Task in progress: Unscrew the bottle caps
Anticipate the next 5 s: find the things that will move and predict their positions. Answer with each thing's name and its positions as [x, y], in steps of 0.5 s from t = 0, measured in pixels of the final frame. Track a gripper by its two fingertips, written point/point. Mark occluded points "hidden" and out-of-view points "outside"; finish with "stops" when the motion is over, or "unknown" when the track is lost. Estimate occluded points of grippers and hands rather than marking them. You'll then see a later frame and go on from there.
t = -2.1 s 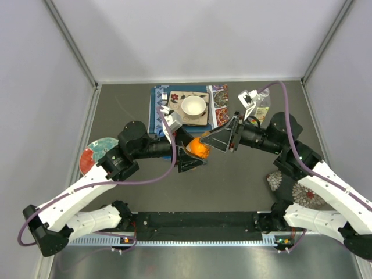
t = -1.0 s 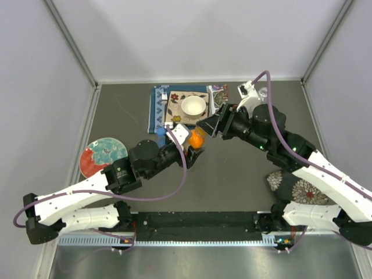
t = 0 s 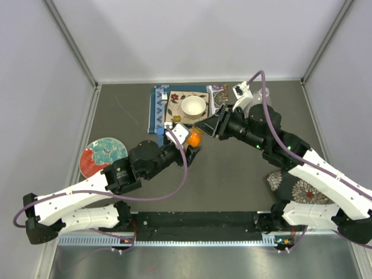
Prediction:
orange juice bottle: [194, 138] [190, 145] [190, 159] [193, 170] [194, 163] [194, 147] [193, 136] [192, 133] [192, 136] [193, 141] [195, 160]
orange bottle cap: [198, 129] [198, 135] [201, 149] [205, 160] [206, 154] [205, 139] [199, 127] [197, 124] [197, 126] [199, 131] [209, 152]
robot's left gripper: [188, 135]/[201, 146] [191, 141]/[200, 156] [200, 158]/[197, 173] [202, 171]/[194, 184] [202, 161]/[198, 176] [201, 146]/[205, 161] [188, 131]/[201, 144] [187, 130]/[200, 142] [187, 130]/[200, 142] [190, 134]/[201, 148] [204, 158]/[202, 175]
robot's right gripper: [197, 124]/[201, 124] [196, 133]/[199, 130] [199, 152]/[199, 144] [203, 167]/[201, 157] [205, 169]/[203, 148] [206, 126]/[218, 108] [197, 113]/[213, 109] [190, 117]/[205, 115] [191, 121]/[198, 120] [192, 128]/[198, 124] [200, 159]/[198, 147]

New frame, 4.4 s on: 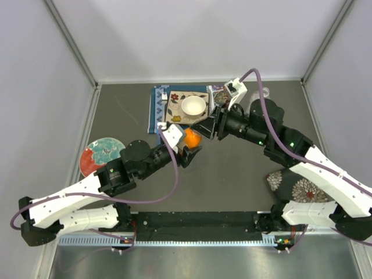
orange juice bottle: [192, 138] [195, 158] [196, 172] [191, 168] [185, 168] [183, 168] [182, 167] [185, 166] [193, 160] [195, 155] [196, 153]
orange bottle cap: [197, 128] [207, 149] [219, 159] [228, 135] hidden hidden [231, 145] [231, 145] [231, 145] hidden hidden
robot's left gripper: [189, 133]/[201, 146] [202, 154]/[202, 172] [206, 175]/[197, 190] [198, 166]/[194, 184] [192, 166]/[191, 184] [190, 165]/[190, 182] [189, 164]/[190, 181] [191, 164]/[192, 180] [196, 160]/[199, 174] [197, 153]/[201, 167] [197, 151]/[201, 165]
robot's right gripper: [192, 125]/[198, 122] [199, 155]/[198, 144] [213, 175]/[207, 163] [222, 120]/[229, 114] [234, 146]/[241, 145] [229, 146]/[236, 146] [225, 143]/[236, 144] [222, 126]/[237, 127] [206, 119]/[215, 110] [193, 146]/[202, 136] [194, 145]/[197, 140]

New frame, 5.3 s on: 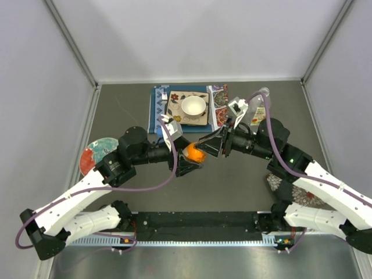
orange juice bottle: [196, 152] [206, 142] [232, 146] [234, 154] [231, 152] [232, 152] [232, 152] [232, 152] hidden hidden hidden
robot's left gripper: [196, 148]/[202, 165] [188, 142]/[199, 160] [166, 141]/[180, 159] [167, 148]/[181, 164] [167, 149]/[181, 165] [168, 150]/[182, 166] [169, 151]/[182, 167] [160, 146]/[177, 159] [132, 141]/[154, 146] [129, 143]/[151, 147] [130, 143]/[151, 148]
robot's right gripper: [195, 144]/[199, 140] [209, 131]/[216, 127] [232, 137]/[240, 135] [232, 143]/[239, 142] [229, 142]/[237, 141] [229, 145]/[241, 144] [228, 145]/[241, 144] [213, 129]/[228, 126] [180, 151]/[193, 142] [178, 153]/[189, 145] [182, 151]/[187, 147]

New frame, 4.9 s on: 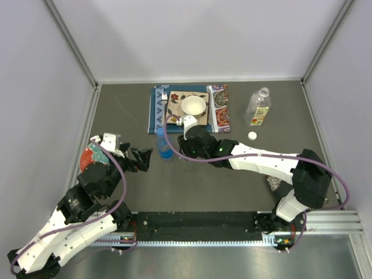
small clear plastic bottle: [185, 160] [199, 143] [199, 145] [195, 150] [185, 148] [184, 144] [187, 144] [186, 138] [184, 136] stops
red bottle cap: hidden hidden [219, 134] [215, 138] [203, 136] [202, 131] hidden [201, 124] hidden [197, 123] [195, 123]
robot's left gripper: [130, 143]/[151, 147] [136, 141]/[157, 147] [172, 121]/[185, 137] [189, 134]/[191, 157] [191, 140]/[193, 162] [191, 143]/[193, 161] [192, 141]/[198, 159] [183, 131]/[197, 148] [177, 129]/[193, 144] stops
robot's right gripper: [181, 151]/[187, 148] [200, 134]/[206, 131] [210, 130]/[215, 127] [207, 140]/[210, 135] [196, 138]/[198, 134] [194, 135]/[197, 131] [194, 131]/[202, 122] [199, 118]/[209, 115] [193, 118]/[201, 116] [192, 114]/[199, 112] [190, 114]/[200, 113]

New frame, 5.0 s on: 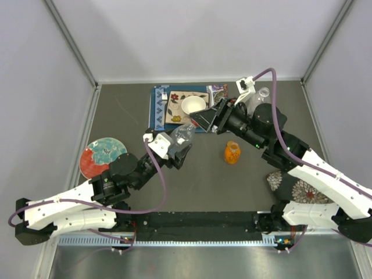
small clear plastic bottle: [182, 136] [182, 135] [182, 135] [183, 135] [185, 138] [183, 147] [191, 165] [193, 170] [192, 161] [191, 143] [191, 137]
red bottle cap: [195, 123] hidden hidden [193, 122] [194, 123] hidden [198, 145] [205, 155] [205, 148] [202, 130] hidden
robot's left gripper: [174, 130]/[191, 144] [174, 129]/[191, 143] [173, 129]/[190, 143] [174, 130]/[190, 143] [179, 133]/[192, 144] [186, 141]/[195, 155] [199, 159]/[200, 175] [200, 166]/[197, 183] [199, 158]/[198, 174] [192, 140]/[200, 154] [184, 131]/[196, 143]
robot's right gripper: [190, 114]/[200, 113] [189, 115]/[199, 114] [190, 118]/[196, 117] [190, 118]/[193, 117] [190, 119]/[194, 119] [189, 130]/[192, 126] [192, 150]/[192, 143] [200, 162]/[198, 154] [202, 159]/[203, 137] [198, 119]/[210, 109] [191, 117]/[206, 114]

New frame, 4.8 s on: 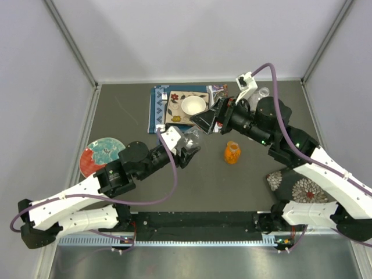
small clear plastic bottle: [191, 138] [190, 135] [188, 133] [189, 139] [192, 155] [195, 171] [196, 174] [196, 158] [191, 144] [184, 136] [186, 140]
red bottle cap: hidden hidden [195, 121] [198, 127] [205, 145] [212, 162] [214, 166] [213, 148] hidden hidden hidden
robot's left gripper: [188, 134]/[199, 147] [182, 130]/[195, 141] [182, 130]/[195, 141] [186, 135]/[197, 148] [198, 151]/[201, 168] [201, 169]/[196, 185] [201, 171]/[196, 186] [201, 154]/[201, 170] [192, 138]/[197, 153] [185, 131]/[194, 145] [184, 130]/[193, 143]
robot's right gripper: [191, 117]/[207, 113] [190, 117]/[203, 115] [193, 115]/[197, 115] [196, 121]/[199, 119] [203, 142]/[204, 136] [211, 167]/[209, 158] [212, 170]/[209, 160] [207, 140]/[216, 115] [198, 117]/[212, 107] [188, 115]/[202, 110] [189, 114]/[194, 112]

